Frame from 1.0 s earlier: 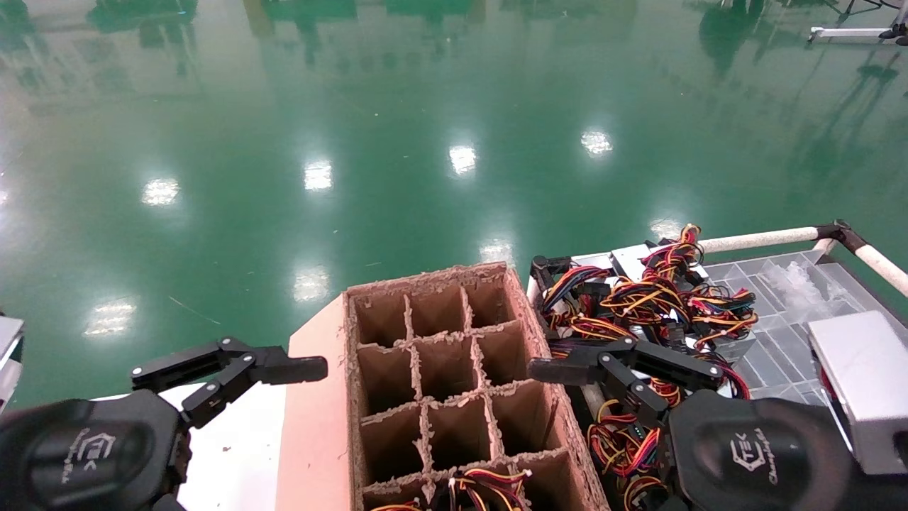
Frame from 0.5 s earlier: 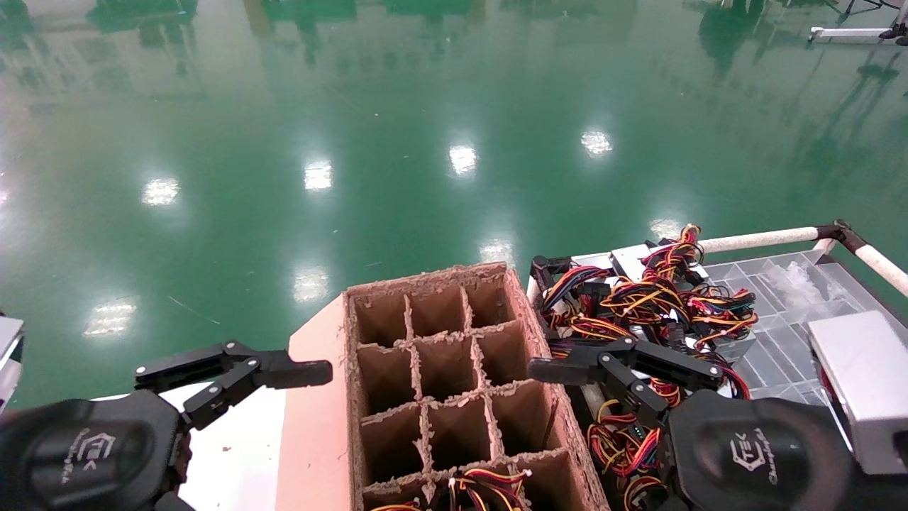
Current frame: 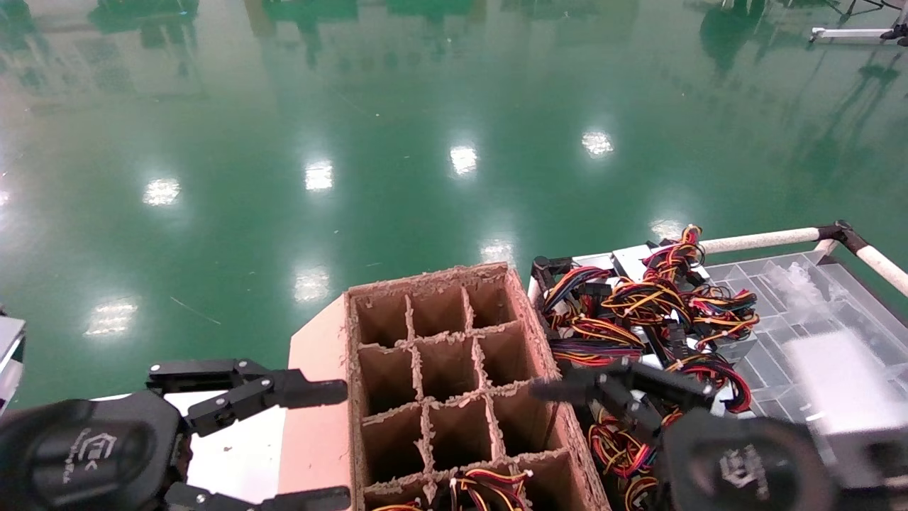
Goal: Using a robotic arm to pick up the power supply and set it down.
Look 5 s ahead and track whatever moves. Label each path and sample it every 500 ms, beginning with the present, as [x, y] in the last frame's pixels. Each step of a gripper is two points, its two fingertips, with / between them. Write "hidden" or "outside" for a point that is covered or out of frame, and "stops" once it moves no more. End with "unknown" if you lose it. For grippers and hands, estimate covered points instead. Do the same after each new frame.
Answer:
grey power supply with colored cables: [480, 498] [480, 498] [479, 500] [478, 502] [477, 504] [470, 500] [461, 469] [513, 381] [657, 259] [795, 227] [832, 272]
robot's left gripper: [336, 502]/[337, 384] [349, 462]/[349, 412] [352, 442]/[351, 430] [352, 440]/[352, 432] [352, 440]/[352, 432] [352, 440]/[351, 431] [350, 454]/[350, 418] [341, 489]/[342, 392] outside/[328, 373] outside/[324, 368] outside/[324, 368]
robot's right gripper: outside/[541, 420] outside/[534, 453] outside/[520, 467] outside/[523, 482] outside outside [470, 486]/[471, 482] [497, 322]/[498, 318] [645, 160]/[646, 156] [887, 93]/[890, 90] outside

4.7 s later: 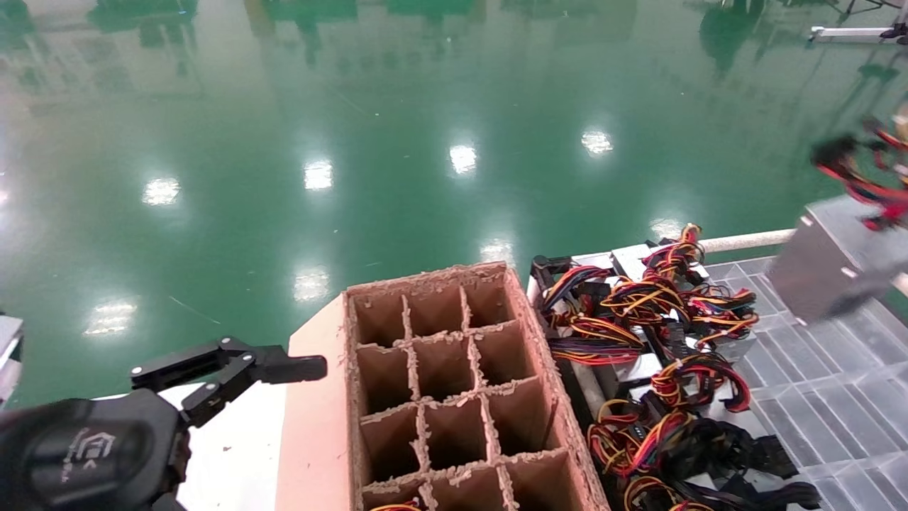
grey power supply with colored cables: [848, 238] [821, 294] [793, 349] [786, 356] [788, 360] [794, 373] [803, 393] [796, 406] [783, 413] stops
robot's right gripper: outside outside [857, 284]/[859, 282] [820, 304]/[822, 302] [819, 304]/[821, 303] [846, 326]/[848, 327] [859, 367]/[861, 367] [844, 356]/[853, 356] [841, 338]/[866, 331] [845, 309]/[887, 285] [774, 290]/[812, 249]

